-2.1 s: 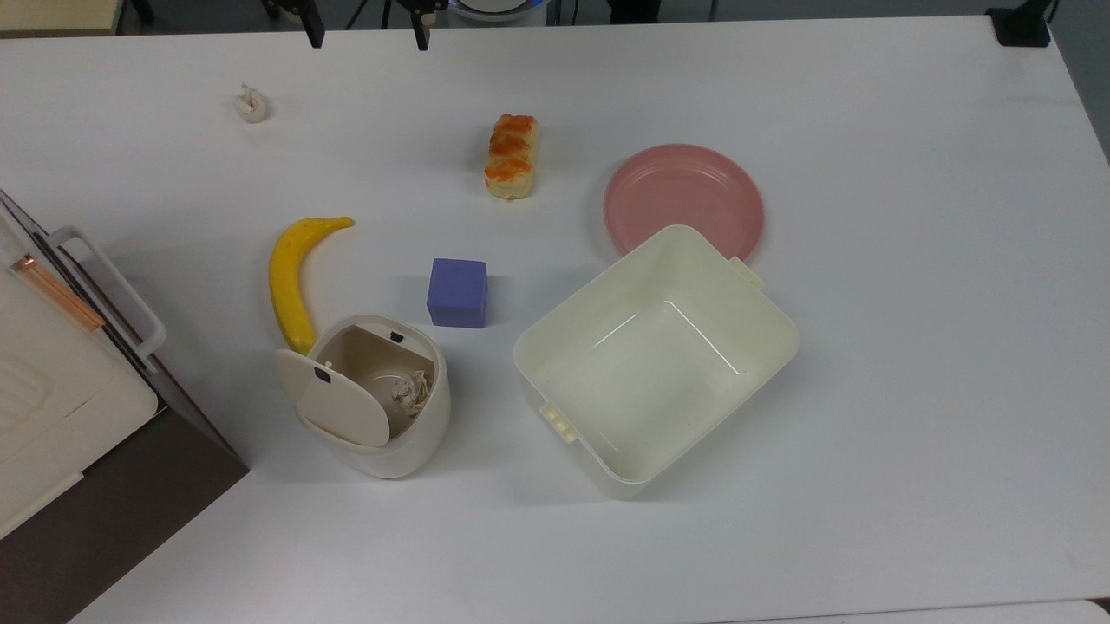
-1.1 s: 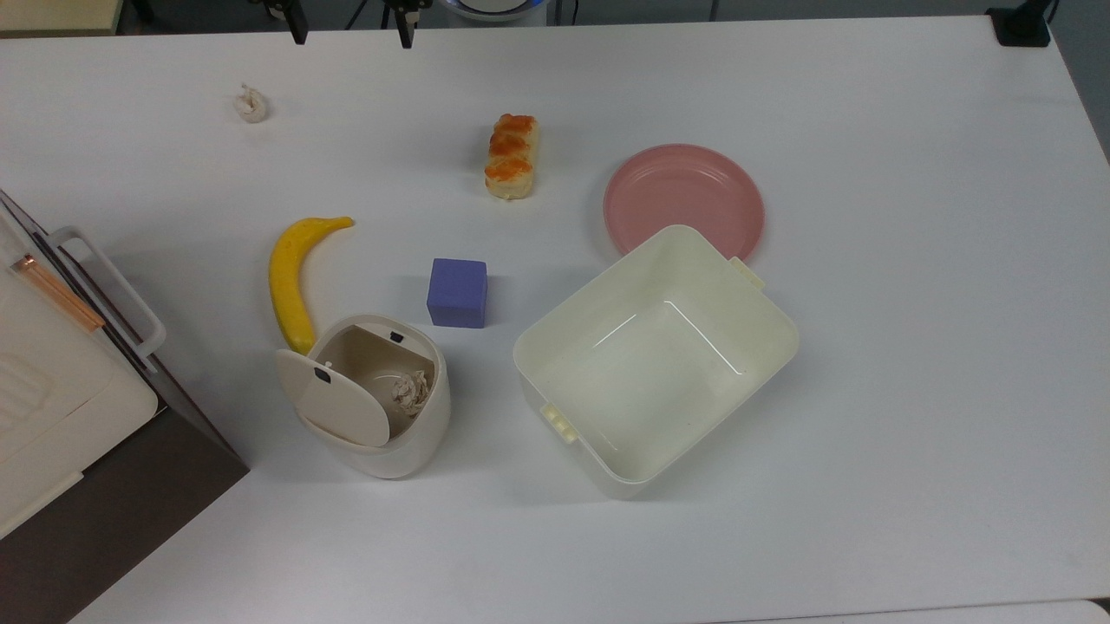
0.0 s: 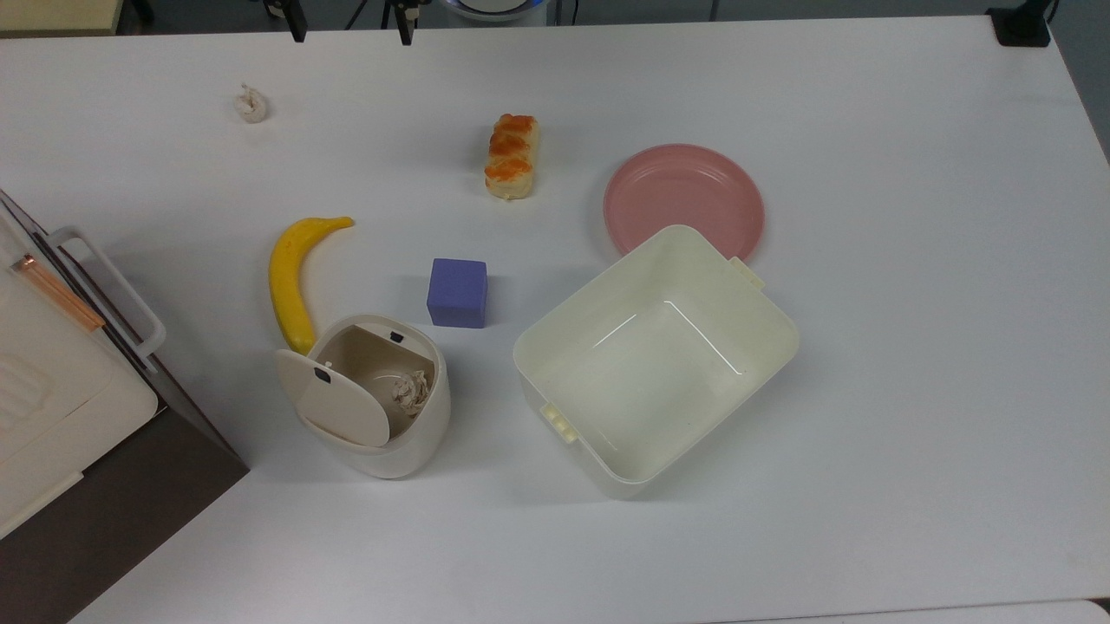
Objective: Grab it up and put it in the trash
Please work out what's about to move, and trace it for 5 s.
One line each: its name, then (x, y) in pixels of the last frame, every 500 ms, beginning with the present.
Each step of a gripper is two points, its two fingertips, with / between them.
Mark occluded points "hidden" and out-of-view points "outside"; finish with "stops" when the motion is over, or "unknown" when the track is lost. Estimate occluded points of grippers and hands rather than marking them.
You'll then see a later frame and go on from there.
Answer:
gripper: (308, 38)/(405, 41) (308, 38)/(405, 42) (311, 35)/(407, 39) (306, 29)/(401, 33) (315, 30)/(401, 35) (278, 26)/(348, 40) (221, 21)/(277, 46) (208, 41)/(257, 70) (201, 64)/(253, 93) (222, 71)/(276, 99) (230, 72)/(285, 98)

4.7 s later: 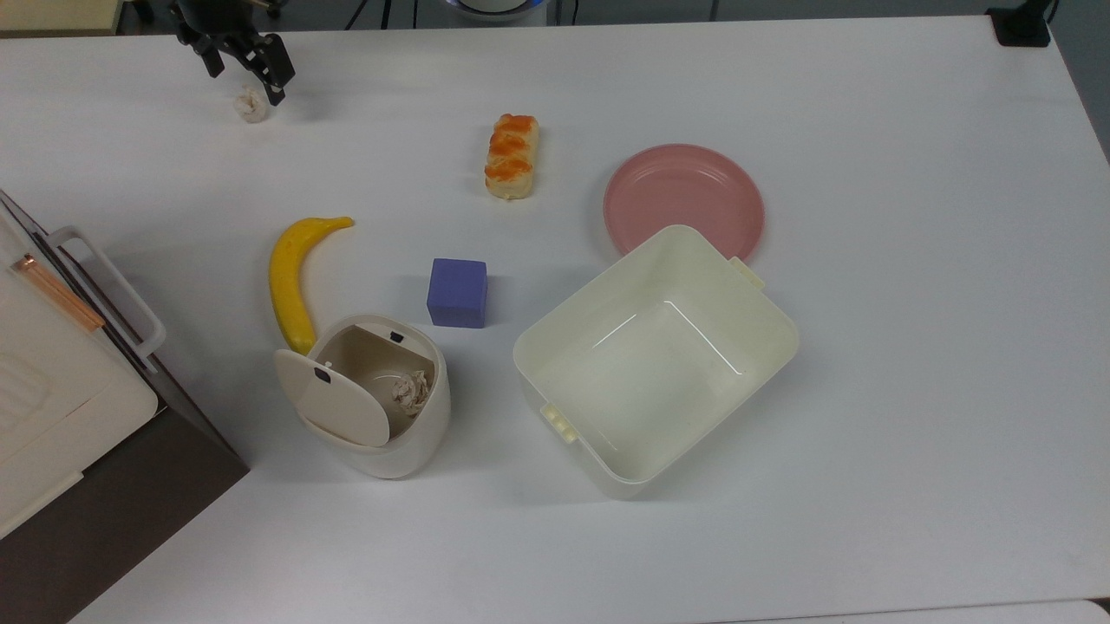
crumpled white paper ball: (252, 104) (252, 104) (249, 110) (238, 113) (253, 102) (295, 130) (331, 224) (346, 299) (355, 351) (353, 365) (376, 386)
gripper: (224, 73)/(280, 100) (233, 78)/(288, 103) (246, 100)/(277, 115) (244, 107)/(253, 111) (264, 110)/(272, 113) (303, 115)/(311, 118) (362, 225)/(370, 231) (355, 296)/(361, 303) (369, 347)/(374, 355) (357, 350)/(372, 374) (353, 327)/(405, 374)

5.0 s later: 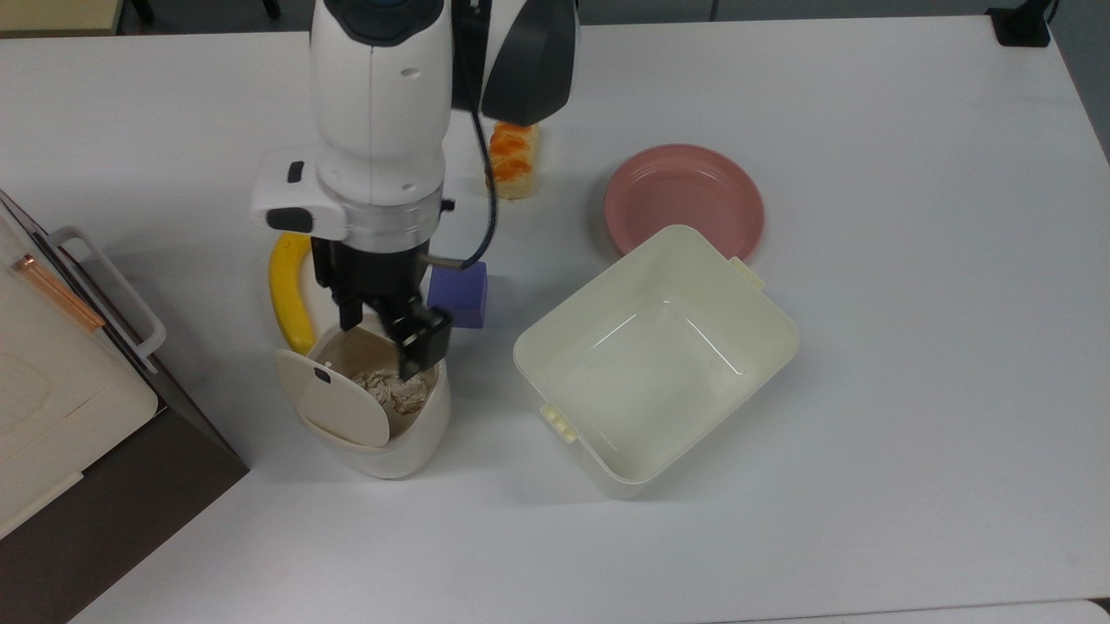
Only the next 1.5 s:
gripper: (354, 325)/(407, 372) (334, 204)/(413, 232) (275, 92)/(375, 104) outside/(351, 6)

